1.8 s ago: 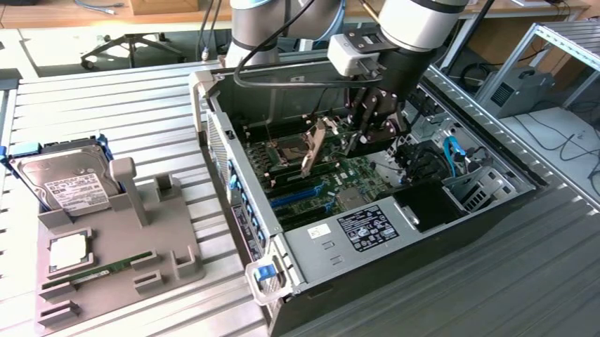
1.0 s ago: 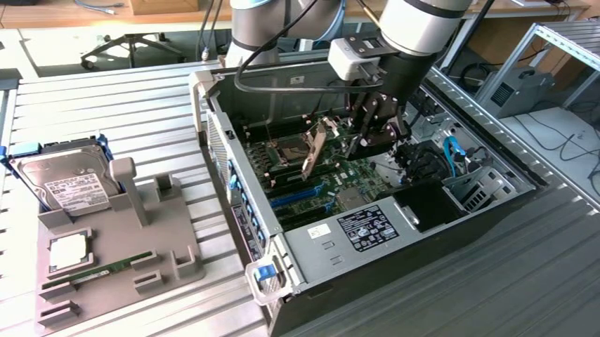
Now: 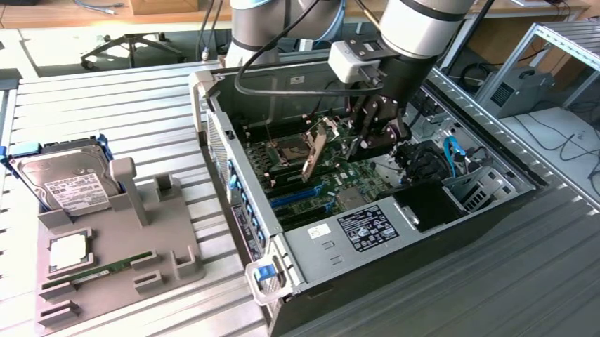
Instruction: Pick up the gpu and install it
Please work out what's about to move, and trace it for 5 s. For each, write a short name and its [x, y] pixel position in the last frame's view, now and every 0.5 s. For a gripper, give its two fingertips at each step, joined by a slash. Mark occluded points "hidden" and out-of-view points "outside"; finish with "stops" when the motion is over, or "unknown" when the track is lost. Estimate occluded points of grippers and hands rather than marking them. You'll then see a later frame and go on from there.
graphics card with metal bracket: [352, 147] [349, 149] [346, 151] [346, 153] [345, 154] [344, 154] [342, 154] [340, 153] [338, 151] stops
gripper: [352, 142]/[358, 151] [352, 143]/[358, 151] [346, 146]/[352, 154] [345, 149]/[351, 157] [345, 150]/[351, 158] [345, 150]/[350, 159] [342, 150]/[348, 159] [340, 149]/[345, 158] [338, 147]/[343, 155] stops

